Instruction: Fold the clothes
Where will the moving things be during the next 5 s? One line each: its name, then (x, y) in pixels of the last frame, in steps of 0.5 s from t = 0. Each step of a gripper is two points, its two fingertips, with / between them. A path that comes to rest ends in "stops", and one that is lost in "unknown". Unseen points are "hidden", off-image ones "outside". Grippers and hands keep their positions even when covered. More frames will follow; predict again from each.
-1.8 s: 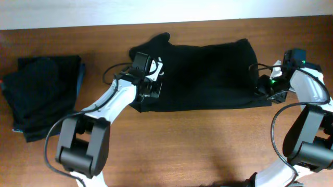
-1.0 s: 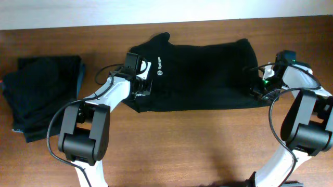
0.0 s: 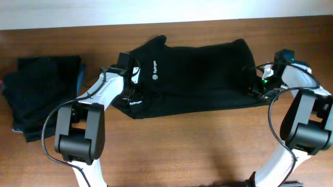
robot's left gripper: (138, 96)/(139, 96) (129, 67)/(137, 67) (123, 33)/(136, 33) (120, 39)/(132, 39) (130, 51)/(136, 51) (134, 47)/(137, 47) (133, 48)/(136, 47) (132, 48)/(136, 47) (132, 48)/(136, 47) (139, 41)/(139, 41) (132, 41)/(141, 41)
robot's right gripper: (247, 95)/(259, 100) (257, 85)/(271, 91) (254, 57)/(275, 61) (245, 51)/(267, 53) (244, 54)/(265, 56) (247, 48)/(265, 50) (240, 44)/(255, 46) (238, 43)/(251, 45) (236, 46)/(239, 46) (237, 47)/(241, 48) (242, 52)/(245, 53)

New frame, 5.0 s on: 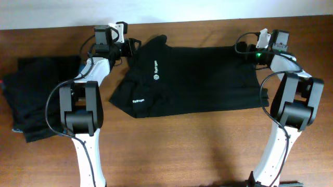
robot's left gripper: (133, 41)/(141, 41) (133, 45)/(142, 44) (146, 46)/(149, 46) (149, 32)/(150, 32) (147, 39)/(154, 39) (151, 43)/(157, 43) (153, 43)/(154, 43) (151, 41)/(152, 41) (142, 39)/(143, 39) (142, 29)/(148, 30) (146, 38)/(152, 39)
robot's right gripper: (243, 52)/(245, 53) (242, 53)/(245, 53) (241, 53)/(243, 53) (241, 53)/(243, 54) (241, 53)/(243, 54) (241, 53)/(243, 54) (241, 54)/(243, 55) (242, 55)/(242, 55) (245, 50)/(245, 50) (249, 49)/(250, 49) (246, 44)/(255, 47)

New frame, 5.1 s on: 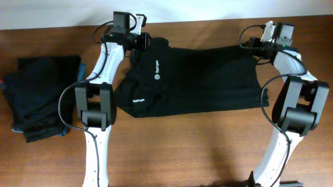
robot's left gripper: (146, 38)/(153, 39) (146, 40)/(156, 41) (146, 41)/(156, 42) (152, 43)/(153, 44) (155, 39)/(155, 39) (155, 39)/(155, 39) (155, 39)/(155, 39) (155, 39)/(155, 39) (155, 40)/(155, 40) (154, 44)/(154, 44) (152, 46)/(153, 46)
robot's right gripper: (246, 44)/(255, 47) (238, 48)/(249, 50) (237, 47)/(247, 50) (241, 50)/(242, 50) (243, 50)/(243, 51) (243, 41)/(249, 43) (243, 39)/(249, 41) (240, 42)/(246, 43) (242, 45)/(242, 45) (242, 48)/(243, 48) (245, 42)/(246, 43)

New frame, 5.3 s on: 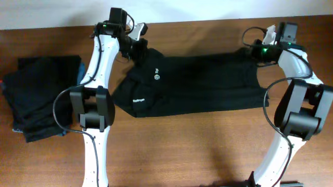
black t-shirt with white logo: (189, 84) (190, 87) (191, 90) (191, 92) (191, 93) stops
robot's left gripper: (151, 53)/(151, 53) (148, 65)/(148, 65) (147, 70)/(147, 70) (146, 77)/(146, 77) (143, 81)/(149, 79) (145, 86)/(151, 85) (146, 96)/(146, 96) (146, 110)/(147, 110) (138, 103)/(140, 103) (138, 72)/(144, 73) (146, 92)/(152, 93)
robot's right gripper: (246, 51)/(247, 52) (249, 65)/(250, 66) (248, 69)/(248, 69) (246, 79)/(246, 79) (251, 85)/(251, 85) stops

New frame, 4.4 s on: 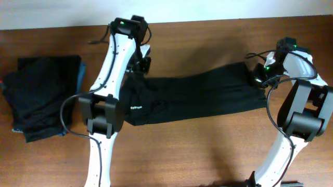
black t-shirt with white logo: (192, 96) (192, 96) (192, 96) (192, 96) (192, 96) (192, 96) (192, 96) (191, 96) (190, 96) (189, 95) (184, 93)
robot's left gripper: (137, 78)/(143, 79) (144, 82)/(150, 83) (153, 105)/(159, 106) (154, 86)/(157, 87) (151, 87)/(155, 88) (150, 101)/(156, 103) (150, 107)/(154, 109) (129, 77)/(137, 78) (123, 82)/(133, 82) (130, 83)/(130, 83) (118, 73)/(118, 73)

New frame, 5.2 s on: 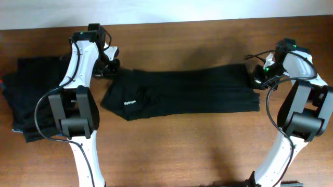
robot's left gripper: (115, 77)/(115, 77) (103, 82)/(108, 83) (102, 84)/(112, 84) (113, 82)/(124, 81) (114, 89)/(127, 88) (126, 91)/(126, 91) (125, 90)/(129, 90) (98, 86)/(119, 85) (107, 96)/(126, 94) (124, 95)/(135, 92) (125, 93)/(135, 91)
robot's right gripper: (252, 87)/(252, 87) (252, 87)/(252, 87) (248, 83)/(257, 89) stops

